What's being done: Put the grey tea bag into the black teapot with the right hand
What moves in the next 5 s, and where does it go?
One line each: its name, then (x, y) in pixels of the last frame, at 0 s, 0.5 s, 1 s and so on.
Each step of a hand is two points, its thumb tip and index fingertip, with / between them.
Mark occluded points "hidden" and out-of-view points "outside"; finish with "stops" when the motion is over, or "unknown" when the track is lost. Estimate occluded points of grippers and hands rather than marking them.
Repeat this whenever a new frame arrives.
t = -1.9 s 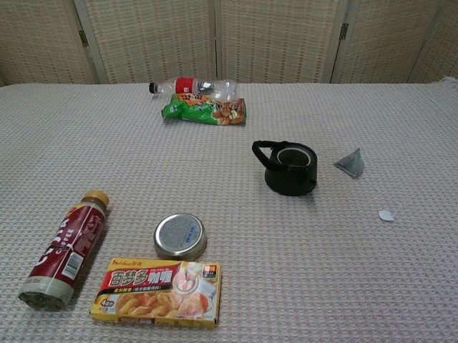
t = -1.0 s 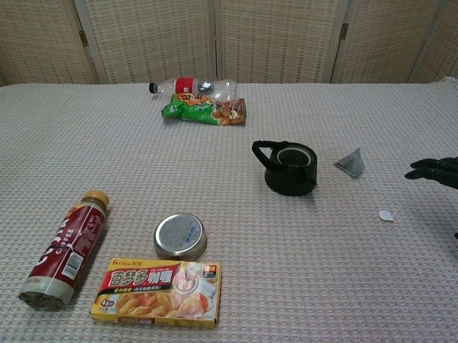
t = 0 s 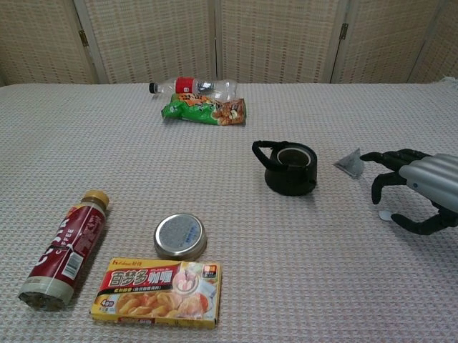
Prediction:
grey pyramid tea bag: (351, 164) (351, 164) (351, 164) (351, 164) (351, 164) (351, 164) (351, 164) (346, 154) (321, 117) (307, 146) (303, 137)
right robot hand: (392, 217)/(376, 202) (400, 219)/(385, 207) (399, 222)/(383, 209) (398, 226)/(377, 204) (394, 224)/(387, 213) (391, 221)/(393, 216) (389, 187)/(394, 182) (374, 115)/(380, 110) (347, 56)/(352, 50) (324, 45)/(330, 40) (314, 55)/(319, 50)

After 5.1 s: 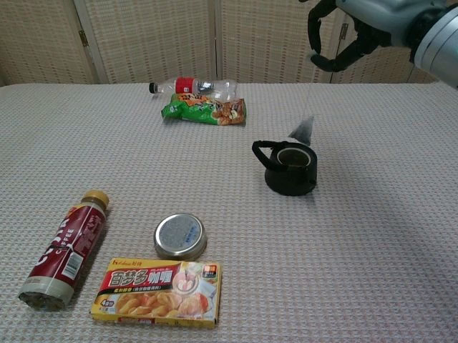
grey pyramid tea bag: (303, 132) (297, 149) (294, 156) (294, 157) (293, 157) (293, 157) (293, 158) (293, 159) (293, 160) hidden (292, 166)
right robot hand: (312, 58)/(317, 53) (309, 74)/(313, 68) (327, 98)/(332, 93) (360, 114)/(365, 107) (377, 108)/(384, 91) (356, 116)/(341, 117) (330, 138)/(309, 147) (318, 149)/(300, 157) (315, 157)/(297, 160) (319, 154)/(296, 154) (374, 139)/(351, 135)

